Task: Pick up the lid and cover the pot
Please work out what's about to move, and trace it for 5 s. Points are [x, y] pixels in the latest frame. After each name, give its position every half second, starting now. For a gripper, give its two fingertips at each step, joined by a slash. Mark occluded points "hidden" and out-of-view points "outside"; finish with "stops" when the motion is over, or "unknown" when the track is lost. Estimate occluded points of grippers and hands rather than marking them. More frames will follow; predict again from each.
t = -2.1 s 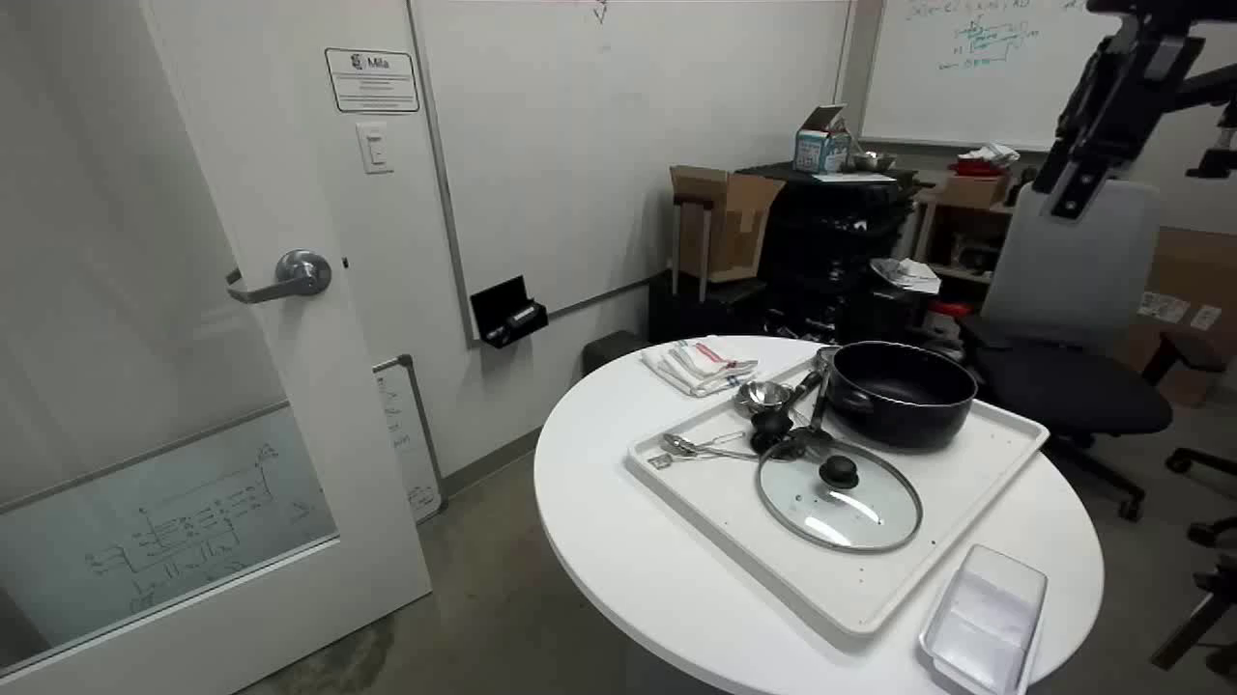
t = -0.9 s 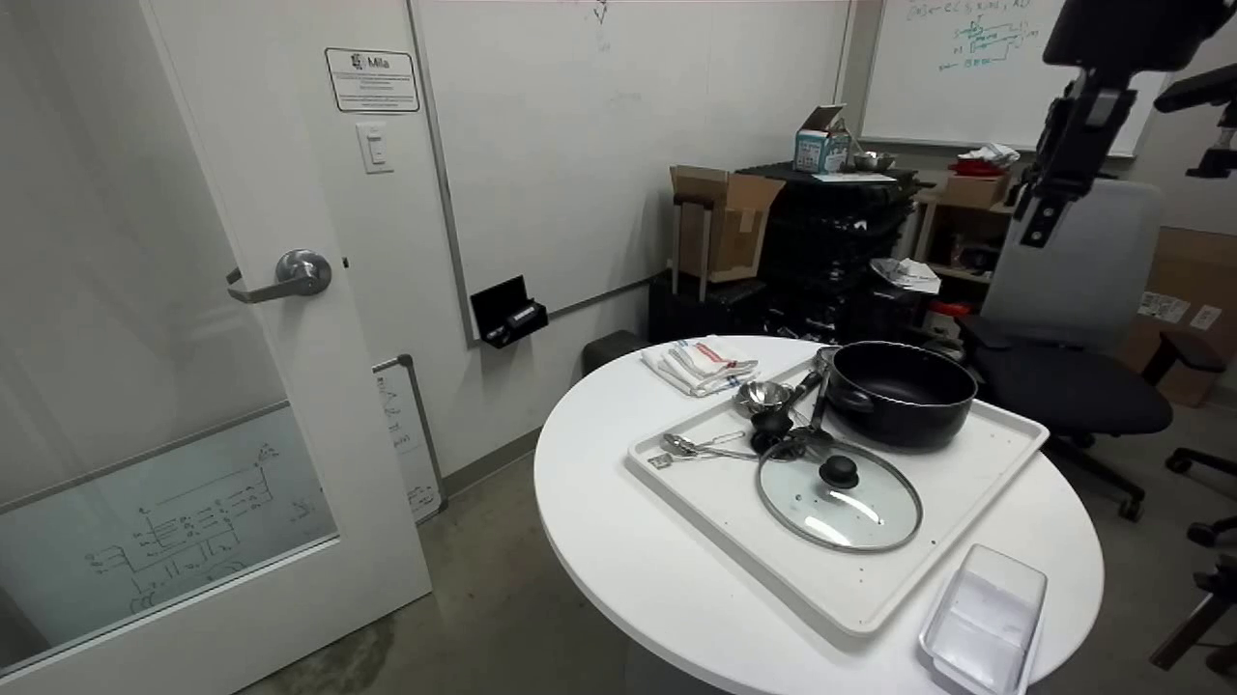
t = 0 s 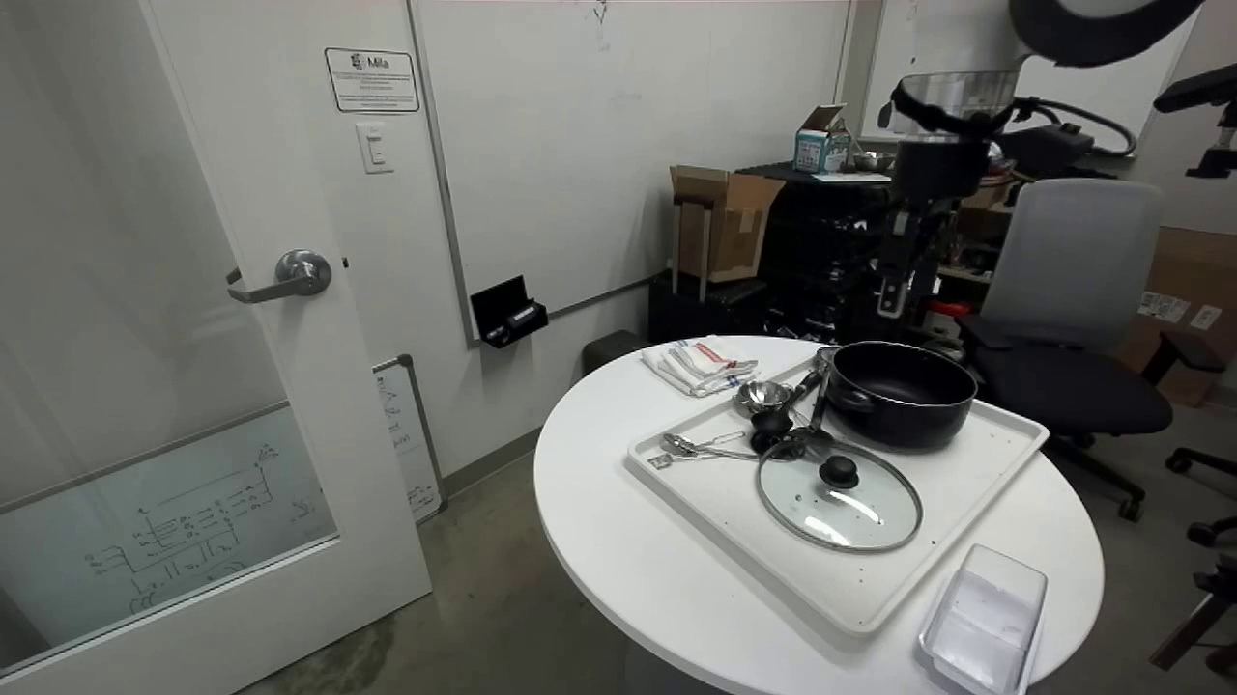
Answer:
gripper: [918, 293]/[889, 314] [869, 338]/[832, 355] [856, 372]/[815, 388] [864, 400]/[824, 418] [867, 419]/[829, 439] [855, 442]/[818, 464] [859, 460]/[823, 484] [856, 470]/[831, 488] [848, 462]/[829, 476] [837, 475]/[820, 489] [832, 475]/[816, 490]

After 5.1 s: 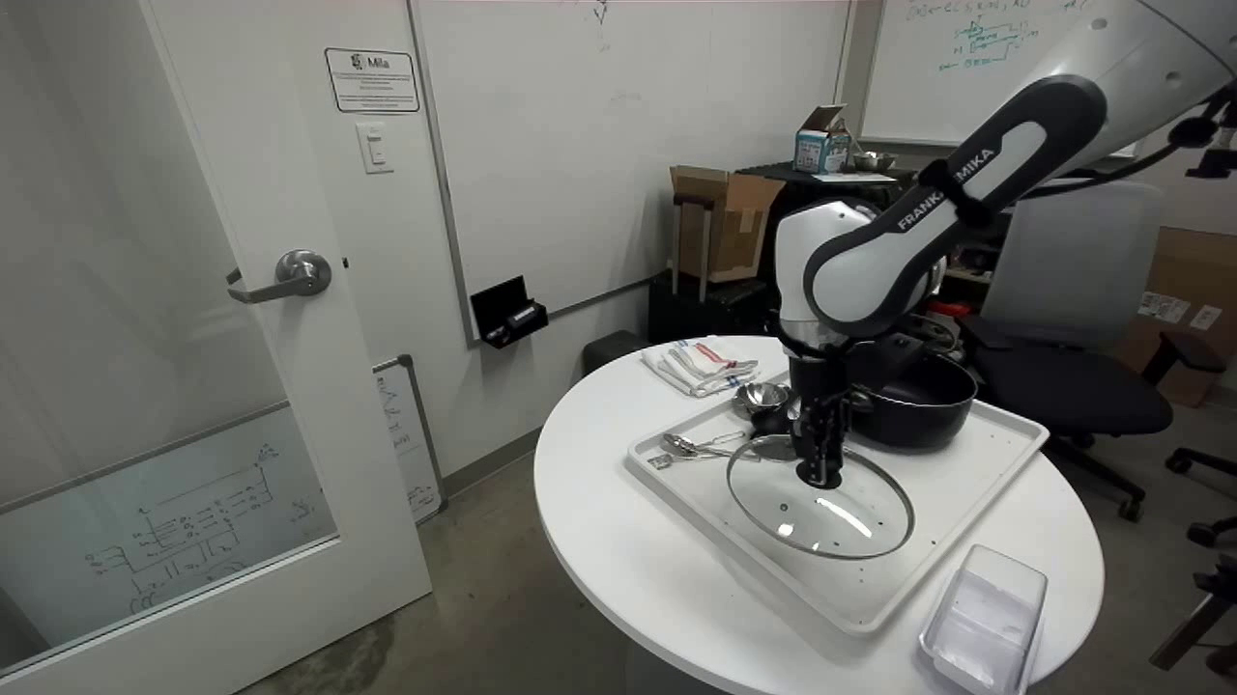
glass lid with black knob: [820, 494] [822, 441] [824, 407] [835, 389] [852, 376] [869, 364] [884, 362] [900, 360] stops
gripper: [835, 467]/[819, 482] [841, 414]/[823, 425] [845, 386]/[822, 391] [855, 365]/[826, 363] [873, 354]/[842, 349] [891, 351]/[860, 345] [908, 348]/[877, 342] [918, 347]/[888, 340] [922, 346]/[894, 338] [919, 346]/[893, 339] [917, 354]/[891, 346]

